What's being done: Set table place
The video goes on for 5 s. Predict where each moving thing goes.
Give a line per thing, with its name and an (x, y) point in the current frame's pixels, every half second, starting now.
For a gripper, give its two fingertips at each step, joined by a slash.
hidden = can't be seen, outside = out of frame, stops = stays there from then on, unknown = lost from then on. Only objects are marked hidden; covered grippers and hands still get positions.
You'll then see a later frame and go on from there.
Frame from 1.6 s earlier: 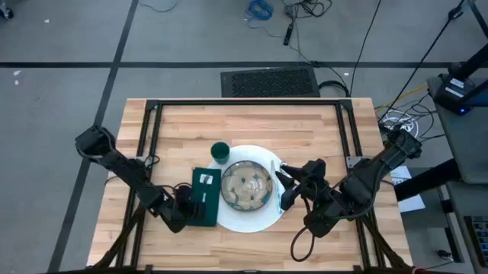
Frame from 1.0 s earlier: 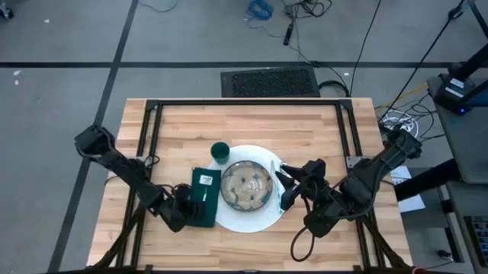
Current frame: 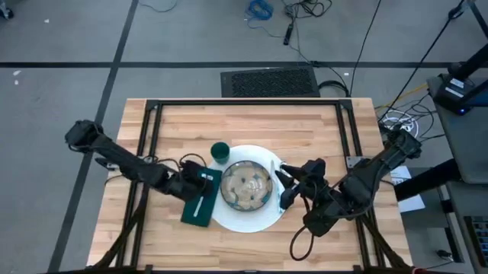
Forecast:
left gripper: (213, 186)/(210, 195) (215, 185)/(212, 193) (217, 185)/(214, 192) (202, 204)/(200, 210) (196, 218)/(194, 223) (197, 220)/(194, 225) (190, 211)/(188, 215) (190, 200)/(190, 203) (193, 207)/(192, 210) (196, 213)/(195, 216) (196, 213)/(195, 216)
right gripper: (281, 165)/(275, 171) (281, 165)/(275, 171) (281, 165)/(275, 171) (281, 165)/(275, 171) (281, 164)/(274, 170) (281, 164)/(274, 170) (272, 164)/(266, 173) (253, 161)/(249, 175) (240, 156)/(236, 169) (226, 152)/(223, 163) (234, 149)/(230, 160)

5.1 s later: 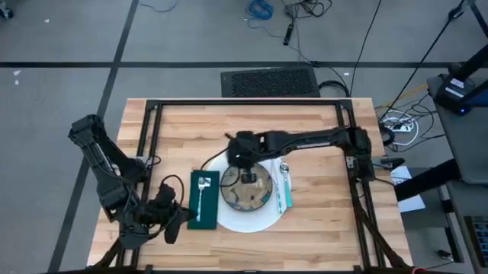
left gripper: (196, 213)/(195, 216) (198, 211)/(197, 214) (199, 208)/(198, 211) (201, 206)/(200, 209) (201, 206)/(200, 209) (201, 205)/(200, 208) (196, 197)/(196, 200) (191, 187)/(190, 190) (185, 173)/(185, 176) (179, 156)/(178, 159) (173, 143)/(172, 146)
right gripper: (236, 148)/(232, 159) (246, 147)/(241, 157) (255, 146)/(250, 156) (263, 145)/(258, 155) (263, 144)/(257, 154) (263, 142)/(256, 153) (274, 157)/(269, 165) (287, 176)/(286, 180) (296, 175)/(296, 178) (302, 162)/(302, 164) (305, 155)/(305, 157)

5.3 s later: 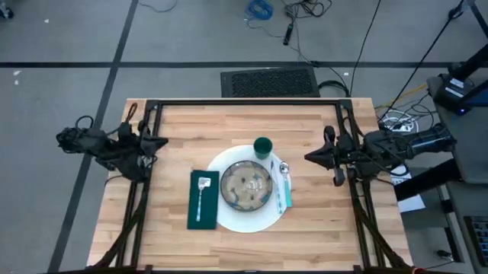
left gripper: (169, 139)/(168, 142) (171, 151)/(170, 153) (174, 162)/(173, 164) (179, 167)/(179, 169) (185, 171)/(184, 173) (188, 173)/(187, 175) stops
right gripper: (304, 156)/(304, 158) (307, 161)/(307, 164) (310, 167)/(310, 169) (311, 163)/(311, 166) (311, 163)/(312, 165) (308, 170)/(309, 172) stops

